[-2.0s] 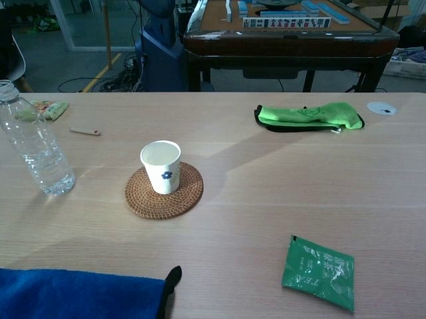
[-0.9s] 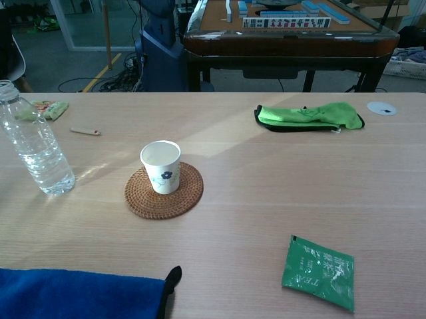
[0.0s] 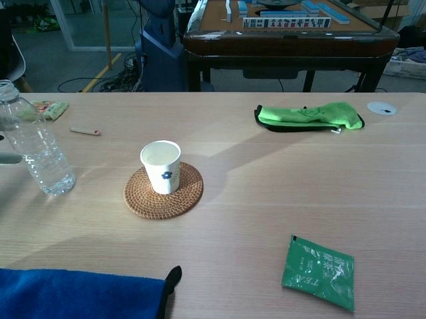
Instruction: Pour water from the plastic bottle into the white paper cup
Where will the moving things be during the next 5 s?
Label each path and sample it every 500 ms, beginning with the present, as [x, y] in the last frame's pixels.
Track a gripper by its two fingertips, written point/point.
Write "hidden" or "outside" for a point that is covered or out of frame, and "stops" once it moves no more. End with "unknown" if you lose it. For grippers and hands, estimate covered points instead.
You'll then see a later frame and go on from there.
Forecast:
clear plastic water bottle: [36, 142] [36, 142] [36, 142] [43, 140] [45, 138] [42, 139] [39, 142] [41, 121] [56, 118] [69, 129] [86, 136]
robot gripper: [21, 158]/[15, 121] [37, 147]/[28, 112] [53, 142]/[41, 108] [67, 145]/[53, 111] [71, 152]/[57, 120] [70, 148]/[57, 123] [71, 144]/[56, 120] [75, 132]/[60, 102] [87, 140]/[82, 104] [92, 155]/[95, 115] [99, 162]/[106, 121]

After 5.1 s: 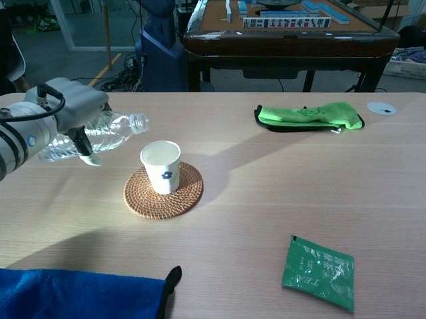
clear plastic water bottle: [89, 137] [95, 140] [93, 136] [93, 130] [89, 128] [86, 128] [83, 133] [94, 144] [101, 147] [87, 138] [61, 125]
robot gripper: [101, 163]/[109, 122] [103, 169]/[112, 127] [100, 167]/[112, 124] [99, 163]/[113, 121] [94, 161]/[110, 119] [92, 162]/[108, 120] [91, 165]/[106, 124] [104, 173]/[113, 130] [117, 171]/[116, 129] [114, 156]/[103, 118] [95, 134]/[81, 104]

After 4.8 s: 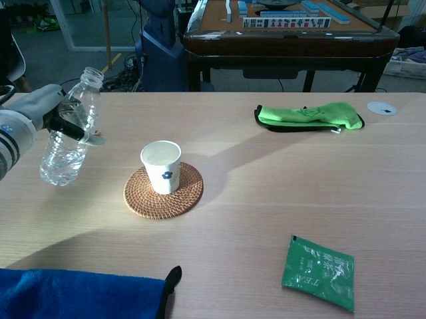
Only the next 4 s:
clear plastic water bottle: [72, 130] [48, 121] [38, 122] [43, 138] [47, 144] [41, 146] stops
robot gripper: [105, 141]/[91, 108] [83, 127]/[69, 99] [73, 125]/[57, 102] [76, 142]/[61, 118] [77, 151]/[67, 118] [62, 153]/[47, 111] [30, 164]/[20, 121] outside outside

